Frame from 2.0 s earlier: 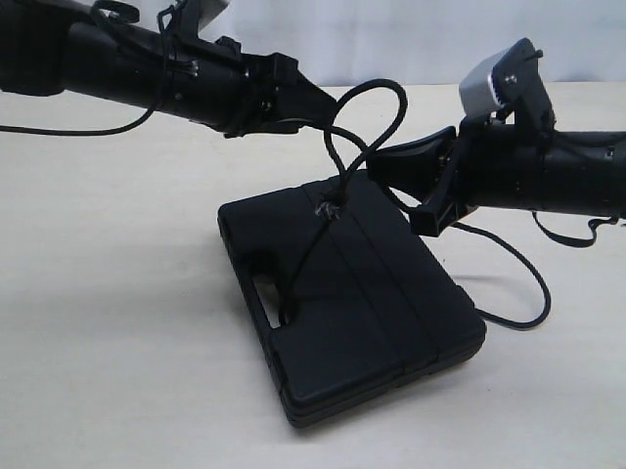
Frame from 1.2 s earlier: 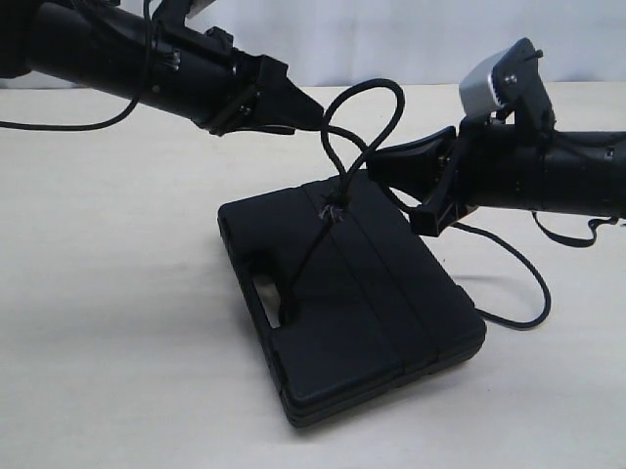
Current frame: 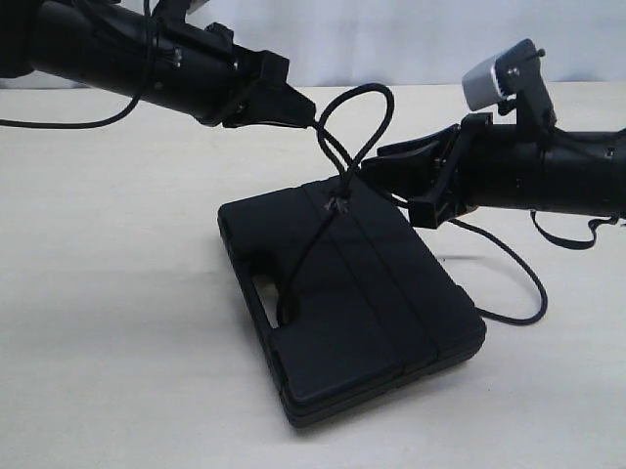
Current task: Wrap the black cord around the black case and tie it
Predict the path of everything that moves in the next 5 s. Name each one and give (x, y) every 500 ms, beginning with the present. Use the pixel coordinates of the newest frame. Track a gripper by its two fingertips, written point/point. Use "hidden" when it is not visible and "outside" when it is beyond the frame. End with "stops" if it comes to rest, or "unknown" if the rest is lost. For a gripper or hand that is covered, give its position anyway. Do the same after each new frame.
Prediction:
black plastic case: (344, 291) (344, 291) (344, 291) (344, 291) (344, 291) (344, 291) (344, 291) (344, 291) (292, 291) (254, 255) (254, 263)
black cord: (379, 200) (398, 215) (411, 207) (413, 207) (426, 203) (421, 203) (421, 203) (418, 202) (401, 205) (391, 255) (388, 263)
robot's left gripper: (314, 115)/(314, 115) (332, 36)/(333, 35) outside outside (302, 53)/(329, 57) (167, 234)/(207, 247) (194, 288)/(237, 281) (221, 290)/(262, 284) (194, 255)/(211, 250) (154, 218)/(171, 212) (156, 222)/(174, 217)
robot's right gripper: (360, 174)/(378, 161) (365, 141)/(401, 102) (395, 160)/(413, 141) (407, 169)/(410, 166) (442, 104)/(446, 102) (493, 17)/(498, 15) (492, 17)/(497, 15) (484, 16)/(489, 15) outside outside (497, 193)/(519, 175)

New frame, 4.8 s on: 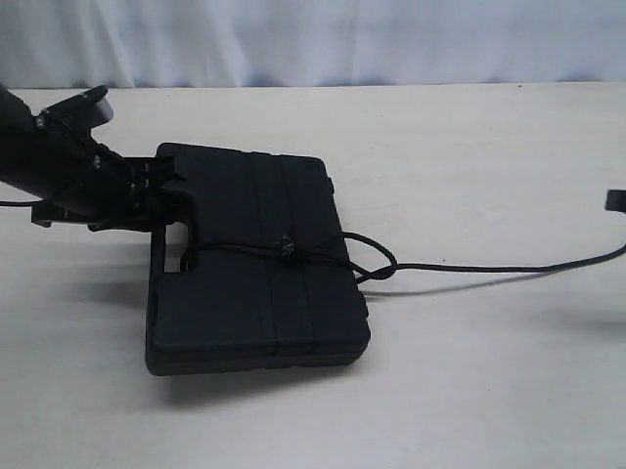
black plastic case: (254, 261) (254, 265) (256, 270) (284, 277) (312, 280) (333, 281) stops
black cord: (389, 262) (387, 266) (386, 272) (410, 268) (425, 264) (436, 262) stops
robot's left gripper: (156, 222)/(173, 216) (157, 225)/(175, 219) (159, 231)/(177, 226) (163, 236)/(180, 231) (171, 231)/(171, 231) (171, 230)/(171, 230) (154, 203)/(155, 203) outside outside outside outside
robot's right gripper: outside (457, 309)/(458, 268) (417, 300)/(421, 273) (443, 271)/(445, 267) (500, 259)/(504, 257) (461, 275)/(485, 262) (538, 176)/(544, 175) outside outside outside outside

